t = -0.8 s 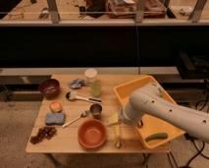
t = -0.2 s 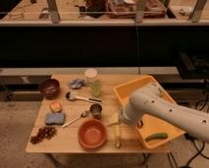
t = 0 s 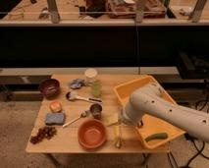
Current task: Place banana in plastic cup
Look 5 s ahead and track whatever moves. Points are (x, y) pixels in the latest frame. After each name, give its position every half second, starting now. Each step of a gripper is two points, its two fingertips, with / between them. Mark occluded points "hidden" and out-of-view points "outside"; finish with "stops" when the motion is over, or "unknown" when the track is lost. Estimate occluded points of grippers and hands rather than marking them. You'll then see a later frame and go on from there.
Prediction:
robot's right gripper: (129, 127)/(108, 125) (129, 127)/(108, 125) (129, 127)/(108, 125) (123, 123)/(101, 123) (114, 119)/(92, 121) (119, 120)/(104, 120) (124, 123)/(104, 122) (126, 125)/(106, 124) (126, 129)/(106, 127) (122, 131)/(111, 130) (118, 132)/(111, 131)

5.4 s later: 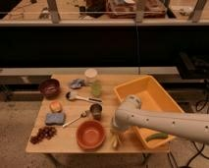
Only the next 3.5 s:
yellow banana: (115, 136) (113, 125) (109, 108) (102, 84) (93, 78) (92, 80) (99, 86) (103, 95)
robot's right gripper: (118, 131)/(110, 130) (118, 123)/(110, 122) (113, 103)/(105, 103) (106, 83)/(98, 83) (94, 72)/(87, 71) (94, 77)/(87, 77) (104, 84)/(93, 82) (103, 85)/(92, 84)

